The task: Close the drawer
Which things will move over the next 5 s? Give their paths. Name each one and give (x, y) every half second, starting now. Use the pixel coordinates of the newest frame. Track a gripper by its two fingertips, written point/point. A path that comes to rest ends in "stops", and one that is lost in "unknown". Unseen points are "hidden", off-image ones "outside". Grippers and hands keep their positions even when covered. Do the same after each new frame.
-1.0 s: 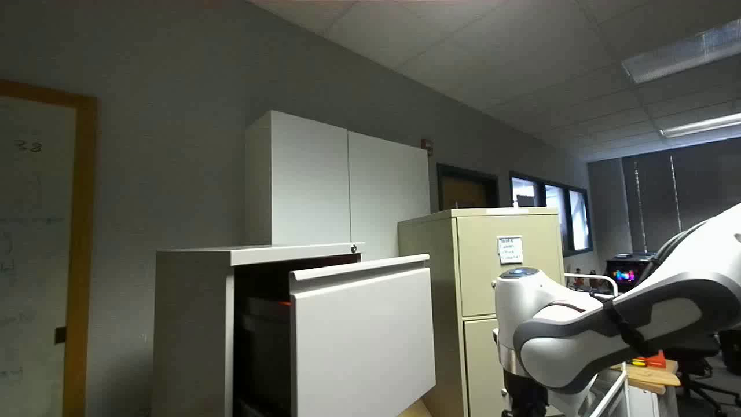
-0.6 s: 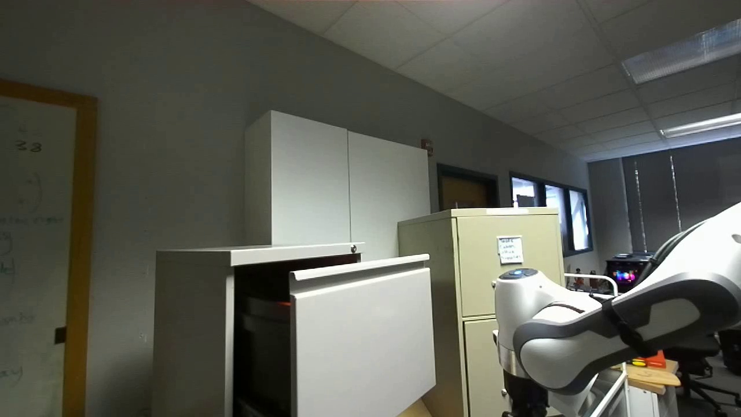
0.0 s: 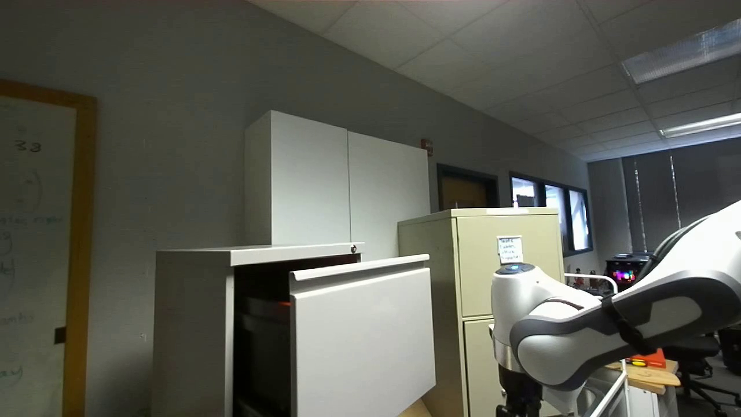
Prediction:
light grey cabinet drawer: (343, 338) (343, 338) (343, 338) (343, 338) (343, 338) (343, 338) (343, 338) (343, 338) (338, 338) (328, 337) (317, 336)
gripper: outside (495, 390)/outside (435, 371)/(426, 383) (388, 348)/(387, 348) (368, 348)/(368, 348) (367, 342)/(367, 342) (357, 331)/(357, 331) (328, 320)/(328, 321) (300, 300)/(300, 301) (286, 291)/(286, 292) (275, 286)/(275, 286)

